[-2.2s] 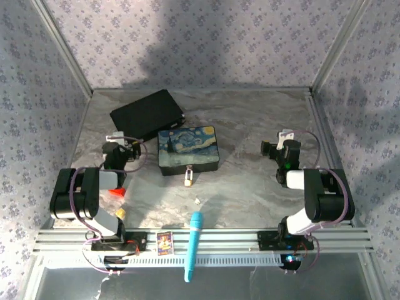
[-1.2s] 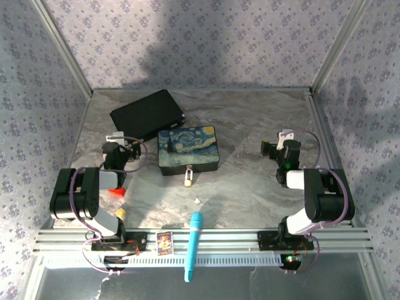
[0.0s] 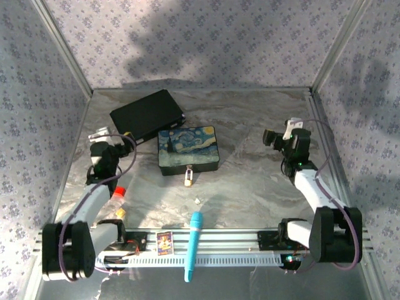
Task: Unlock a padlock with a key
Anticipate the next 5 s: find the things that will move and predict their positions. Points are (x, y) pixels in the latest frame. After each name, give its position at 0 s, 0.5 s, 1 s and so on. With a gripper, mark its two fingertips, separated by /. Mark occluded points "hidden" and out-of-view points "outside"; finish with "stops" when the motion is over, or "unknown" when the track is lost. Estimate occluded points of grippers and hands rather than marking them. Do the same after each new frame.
small silver key: (198, 201) hidden hidden hidden hidden (198, 201) (198, 200) (199, 200) (197, 192) (195, 181) (192, 178)
robot's left gripper: (105, 139)/(125, 132) (142, 154)/(158, 145) (160, 173)/(176, 164) (161, 179)/(179, 171) (159, 178)/(178, 169) (160, 179)/(179, 170) (160, 178)/(179, 170) (161, 178)/(179, 169) (175, 175)/(186, 167) (186, 182)/(190, 167) (192, 170)/(186, 154)
robot's right gripper: (269, 129)/(291, 132) (230, 148)/(248, 148) (199, 193)/(210, 190) (193, 202)/(201, 199) (196, 201)/(202, 199) (200, 194)/(206, 192) (200, 200)/(205, 198) (202, 198)/(203, 198) (200, 190)/(200, 190) (197, 180)/(197, 180) (180, 171)/(181, 171)

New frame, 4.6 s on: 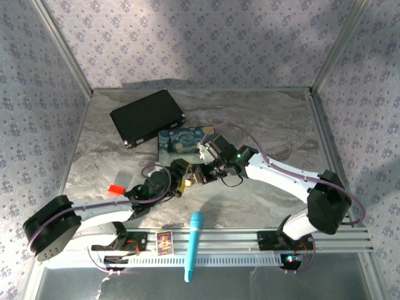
small silver key: (194, 179) (191, 177) (187, 176) (184, 174) (183, 166) (182, 157) (182, 158) (183, 158) (188, 159) (197, 163) (204, 167)
robot's left gripper: (187, 179)/(189, 162) (190, 167)/(185, 154) (185, 166)/(182, 158) (180, 166)/(180, 165) (178, 158)/(178, 158) (180, 151)/(180, 151) (181, 149)/(181, 149) (181, 148)/(181, 148) (181, 148)/(181, 148) (171, 149)/(177, 143) (176, 174)/(185, 174)
robot's right gripper: (195, 177)/(195, 177) (179, 173)/(179, 173) (182, 171)/(182, 171) (184, 172)/(184, 172) (182, 161)/(191, 159) (180, 156)/(183, 155) (185, 154)/(188, 154) (183, 156)/(184, 156) (185, 157)/(185, 157) (197, 159)/(197, 159) (207, 170)/(208, 170)

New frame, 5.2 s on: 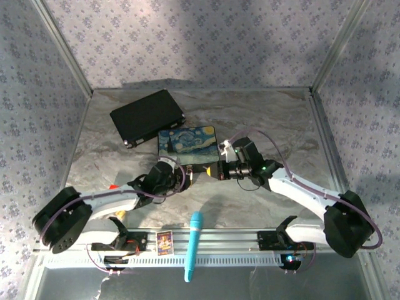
small silver key: (206, 169) (207, 168) (206, 170) (206, 173) (204, 182) (198, 182) stops
robot's left gripper: (181, 175)/(190, 176) (187, 176)/(196, 177) (190, 176)/(196, 177) (193, 175)/(195, 175) (190, 171)/(191, 170) (188, 173)/(190, 172) (193, 172)/(193, 171) stops
robot's right gripper: (208, 170)/(208, 170) (209, 170)/(209, 170) (208, 172)/(209, 172) (207, 176)/(207, 176) (204, 182)/(205, 182) (199, 185)/(199, 185) (198, 185)/(198, 186) (198, 183)/(198, 183) (200, 185)/(200, 185) (199, 183)/(199, 183) (197, 183)/(197, 183)

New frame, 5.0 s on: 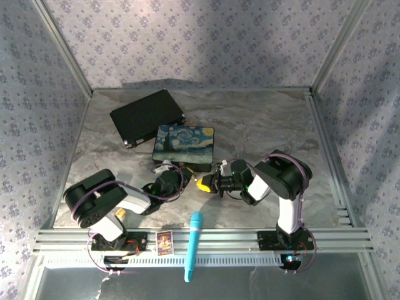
brass padlock: (190, 173) (191, 174) (192, 173) (194, 172) (195, 172) (194, 172) (193, 172) (193, 172) (194, 176) (196, 179) (196, 180)
Starry Night tin box: (183, 148) (184, 149) (185, 148) (185, 147) (186, 147) (187, 148) (186, 148) (184, 148) (188, 151) (193, 154) (193, 154)
robot's left gripper: (192, 171)/(193, 170) (193, 171)/(194, 170) (194, 171)/(195, 170) (197, 170)/(197, 169) (198, 170)/(198, 169) (197, 171)/(198, 170) (196, 171)/(197, 170) (196, 169)/(197, 168) (198, 169)/(198, 168) (199, 179)/(200, 178) (200, 179)/(200, 178)
robot's right gripper: (197, 183)/(197, 183) (198, 182)/(198, 182) (198, 181)/(198, 181) (199, 180)/(199, 180) (200, 180)/(200, 180) (199, 182)/(199, 182) (199, 181)/(199, 181) (199, 177)/(199, 177) (200, 174)/(202, 179) (208, 176)/(213, 180) (205, 186)/(211, 180)

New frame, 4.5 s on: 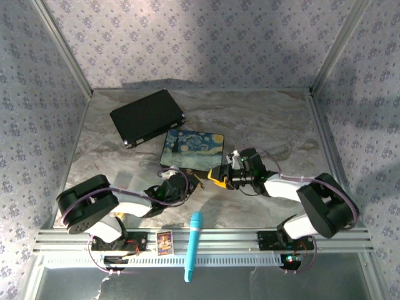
small silver key: (202, 186) (202, 186) (202, 187) (203, 186) (203, 185) (203, 185) (200, 188) (191, 190) (182, 190) hidden hidden
Starry Night tin box: (193, 154) (193, 154) (193, 154) (194, 153) (194, 152) (194, 153) (192, 153) (188, 152) (183, 152) (182, 151) (180, 152)
robot's left gripper: (199, 179)/(200, 178) (200, 179)/(200, 178) (199, 179)/(200, 178) (201, 178)/(202, 177) (201, 176)/(202, 175) (201, 178)/(202, 176) (198, 180)/(198, 179) (190, 180)/(191, 179) (181, 178)/(184, 178) (181, 180)/(185, 179) (180, 184)/(183, 183)
robot's right gripper: (207, 175)/(213, 179) (205, 185)/(211, 180) (200, 194)/(204, 187) (203, 188)/(203, 187) (204, 185)/(205, 185) (205, 185)/(210, 182) (215, 166)/(228, 165) (209, 156)/(221, 157) (206, 156)/(216, 156) stops

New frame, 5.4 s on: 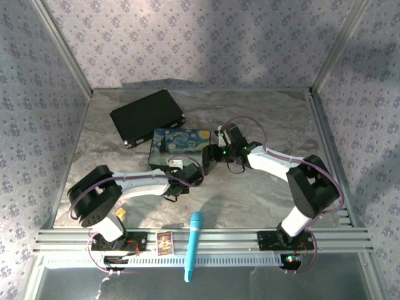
robot's left gripper: (176, 183)/(180, 183) (175, 184)/(180, 184) (179, 186)/(181, 187) (177, 186)/(182, 187) (177, 186)/(180, 187) (175, 186)/(181, 187) (176, 190)/(177, 191) (176, 190)/(180, 192) (174, 187)/(186, 191) (161, 178)/(182, 175) (158, 173)/(175, 166)
robot's right gripper: (204, 154)/(214, 154) (204, 154)/(214, 154) (204, 152)/(214, 153) (204, 152)/(214, 153) (203, 152)/(213, 152) (202, 152)/(213, 152) (202, 152)/(212, 152) (202, 152)/(212, 152) (202, 151)/(212, 152) (206, 147)/(225, 147) (186, 177)/(201, 172)

